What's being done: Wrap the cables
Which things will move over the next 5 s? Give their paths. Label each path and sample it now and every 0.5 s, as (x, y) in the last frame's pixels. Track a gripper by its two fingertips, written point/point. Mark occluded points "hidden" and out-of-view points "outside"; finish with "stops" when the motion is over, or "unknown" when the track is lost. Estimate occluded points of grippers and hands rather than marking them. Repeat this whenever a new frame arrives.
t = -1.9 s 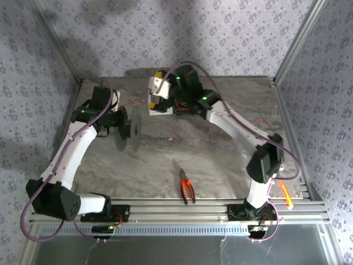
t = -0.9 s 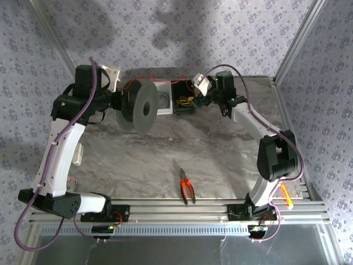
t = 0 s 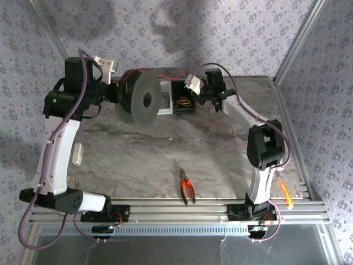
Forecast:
grey cable spool: (138, 98) (134, 87) (121, 70) (118, 65) (135, 85) (147, 99) (146, 97) (146, 95) (142, 88) (134, 78) (132, 75)
thin red wire: (190, 88) (188, 89) (179, 102) (174, 114) (178, 111) (180, 105) (180, 91) (181, 77) (175, 77) (165, 86) (157, 93)
robot's left gripper: (124, 86)/(125, 86) (118, 79)/(119, 79) (99, 54)/(100, 54) (98, 60)/(98, 60) (121, 70)/(121, 70) (140, 91)/(141, 91) (144, 94)/(145, 95) (138, 84)/(139, 84) (123, 78)/(124, 78) (114, 64)/(114, 64) (114, 71)/(115, 71)
robot's right gripper: (193, 91)/(193, 90) (193, 91)/(194, 90) (183, 95)/(183, 94) (163, 118)/(163, 117) (154, 109)/(154, 108) (154, 83)/(154, 82) (172, 72)/(172, 71) (180, 77)/(181, 74) (187, 81)/(188, 81) (171, 94)/(172, 93) (163, 109)/(163, 108)

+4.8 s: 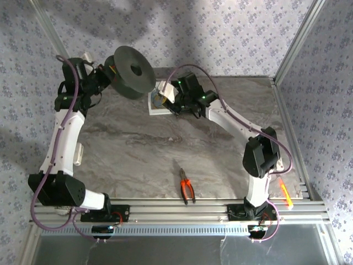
grey cable spool: (130, 72) (134, 78) (138, 79) (141, 80) (147, 84) (154, 84) (160, 84) (163, 84) (166, 81) (164, 76) (144, 48)
thin red wire: (159, 91) (156, 94) (158, 92) (160, 91) (164, 93) (172, 97) (178, 100) (180, 102) (181, 99) (180, 100) (169, 82)
robot's left gripper: (111, 70)/(111, 70) (118, 77)/(118, 77) (118, 75)/(119, 75) (123, 73)/(123, 73) (131, 77)/(132, 77) (137, 71)/(138, 71) (143, 71)/(143, 71) (144, 71)/(145, 71) (146, 67)/(146, 68) (143, 63)/(144, 63) (120, 43)/(121, 43)
robot's right gripper: (164, 103)/(164, 102) (163, 114)/(163, 113) (172, 121)/(174, 117) (178, 118)/(184, 108) (197, 105)/(206, 95) (204, 117)/(212, 105) (211, 116)/(220, 102) (210, 115)/(218, 102) (207, 114)/(216, 102) (211, 111)/(211, 110) (202, 123)/(202, 122)

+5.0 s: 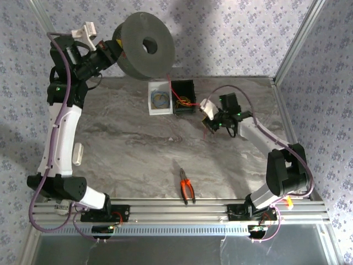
grey cable spool: (144, 46) (148, 70) (152, 93) (155, 109) (155, 97) (155, 86) (147, 76) (151, 78) (151, 78) (146, 75) (146, 72)
thin red wire: (169, 82) (171, 84) (172, 85) (174, 86) (175, 84) (175, 83) (165, 90) (161, 98) (160, 100) (158, 100) (158, 98)
robot's left gripper: (121, 44)/(121, 44) (124, 52)/(125, 52) (151, 75)/(152, 75) (149, 99)/(150, 99) (158, 107)/(159, 107) (139, 75)/(140, 75) (125, 67)/(126, 66) (137, 70)/(138, 70) (139, 69)/(140, 69) (132, 64)/(133, 63) (131, 62)/(132, 62)
robot's right gripper: (203, 121)/(203, 121) (174, 138)/(174, 137) (174, 98)/(174, 97) (196, 68)/(196, 67) (203, 67)/(203, 66) (197, 93)/(197, 93) (182, 106)/(182, 105) (159, 115)/(159, 114) (162, 122)/(163, 120) (165, 127)/(167, 123) (164, 130)/(166, 124)

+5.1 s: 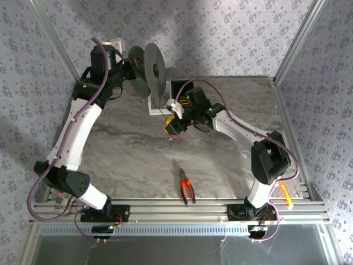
grey cable spool: (146, 71) (146, 75) (147, 78) (144, 70) (148, 73) (157, 84) (161, 92) (163, 95) (163, 94) (163, 94) (161, 82)
thin red wire: (158, 98) (157, 102) (156, 104) (150, 69) (157, 60) (171, 75) (176, 90) (178, 96) (177, 96) (177, 96) (175, 93)
robot's left gripper: (131, 62)/(132, 62) (131, 65)/(132, 65) (131, 69)/(132, 69) (128, 60)/(129, 60) (130, 60)/(131, 60) (145, 75)/(146, 75) (151, 81)/(152, 81) (152, 82)/(152, 82) (152, 82)/(152, 82) (151, 81)/(152, 82) (143, 68)/(143, 68)
robot's right gripper: (164, 130)/(166, 124) (163, 136)/(164, 131) (160, 144)/(161, 140) (163, 156)/(163, 153) (171, 146)/(172, 144) (206, 104)/(216, 102) (206, 98)/(216, 101) (206, 100)/(213, 102) (208, 105)/(212, 106) (210, 106)/(210, 106) (209, 120)/(209, 120)

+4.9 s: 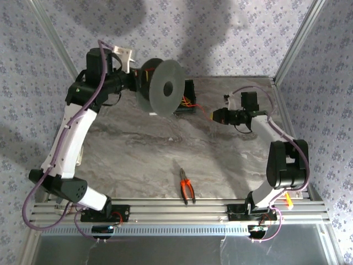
grey cable spool: (161, 87) (161, 67) (179, 97) (179, 115) (178, 116) (174, 100) (170, 84) (169, 80) (168, 80) (166, 78) (165, 78)
thin red wire: (175, 94) (172, 88) (176, 100) (182, 103) (183, 103) (179, 95) (174, 87) (172, 86) (170, 85) (166, 84) (166, 84)
robot's left gripper: (145, 74)/(146, 74) (144, 60)/(145, 60) (173, 81)/(174, 81) (171, 108)/(172, 109) (159, 99)/(160, 99) (155, 77)/(156, 77) (151, 69)/(151, 69) (147, 69)/(147, 68) (145, 76)/(146, 75) stops
robot's right gripper: (210, 117)/(211, 117) (186, 132)/(186, 132) (165, 93)/(165, 93) (195, 69)/(195, 69) (200, 87)/(200, 87) (201, 89)/(201, 88) (195, 93)/(196, 93) (188, 92)/(189, 92) (177, 94)/(177, 94) (172, 88)/(173, 88) (170, 86)/(170, 86)

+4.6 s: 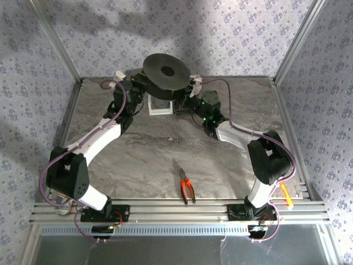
grey cable spool: (165, 77) (165, 79) (165, 80) (163, 79) (163, 80) (171, 90) (179, 103) (179, 108) (182, 113) (185, 120) (183, 129)
robot's left gripper: (144, 76)/(144, 76) (145, 72)/(145, 71) (145, 74)/(145, 73) (140, 77)/(140, 76) (139, 75)/(139, 74) (158, 77)/(158, 77) (168, 85)/(168, 85) (170, 85)/(171, 84) (147, 88)/(157, 84) (125, 88)/(141, 83) (118, 107)/(139, 107)
robot's right gripper: (172, 87)/(172, 87) (170, 84)/(170, 84) (172, 89)/(173, 89) (166, 100)/(172, 97) (180, 107)/(191, 101) (206, 103)/(215, 100) (196, 104)/(200, 101) (196, 103)/(196, 103) (196, 110)/(196, 110) (200, 112)/(200, 112) (195, 125)/(195, 125)

